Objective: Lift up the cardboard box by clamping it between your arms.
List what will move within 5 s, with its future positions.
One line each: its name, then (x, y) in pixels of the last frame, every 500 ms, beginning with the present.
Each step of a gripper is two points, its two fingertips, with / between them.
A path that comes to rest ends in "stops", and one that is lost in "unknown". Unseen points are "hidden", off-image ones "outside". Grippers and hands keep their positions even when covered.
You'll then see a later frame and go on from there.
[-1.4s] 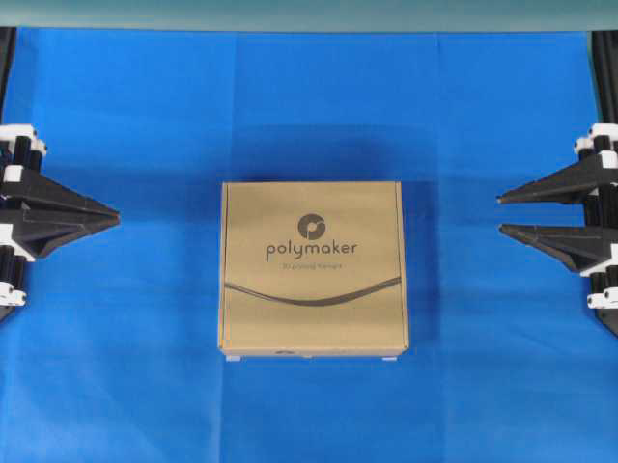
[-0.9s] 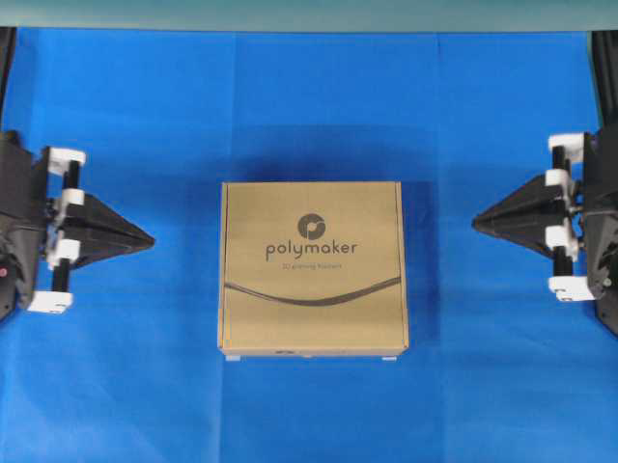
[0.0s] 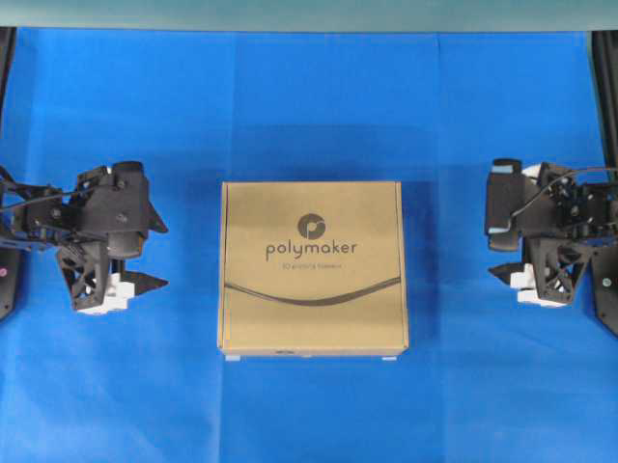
brown Polymaker cardboard box: (313, 268) (313, 268) (314, 268) (315, 267) (311, 266) (313, 240) (318, 208) (324, 196) (323, 203) (321, 229) (320, 251)
left gripper: (168, 230)/(168, 283) (197, 237)/(197, 284) (220, 242)/(219, 286) (229, 242)/(226, 286) (226, 241)/(223, 285) (213, 205)/(210, 257) (199, 162)/(194, 224) (198, 144)/(192, 211) (202, 155)/(197, 219) (215, 191)/(210, 247) (226, 221)/(222, 269)
right gripper: (487, 219)/(488, 270) (443, 231)/(445, 277) (410, 241)/(413, 285) (399, 245)/(403, 290) (396, 244)/(400, 289) (416, 211)/(421, 263) (441, 170)/(446, 232) (454, 154)/(460, 221) (449, 164)/(455, 228) (430, 198)/(435, 253) (414, 227)/(419, 274)

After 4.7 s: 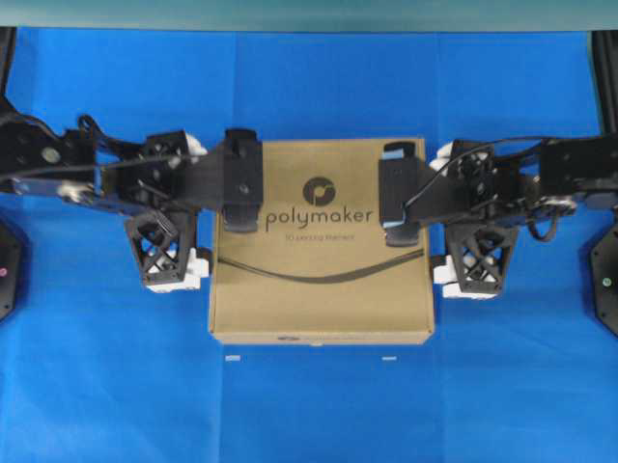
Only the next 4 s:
brown Polymaker cardboard box: (321, 242) (320, 257) (317, 263) stops
left gripper: (221, 209)/(217, 260) (230, 229)/(226, 275) (230, 236)/(227, 280) (228, 239)/(225, 284) (220, 237)/(218, 282) (193, 232)/(192, 278) (178, 217)/(180, 268) (156, 207)/(156, 264) (119, 190)/(118, 250)
right gripper: (421, 215)/(426, 265) (409, 236)/(413, 281) (402, 242)/(406, 286) (397, 244)/(401, 288) (402, 244)/(405, 288) (423, 237)/(425, 283) (430, 215)/(427, 263) (463, 202)/(458, 251) (500, 190)/(497, 242)

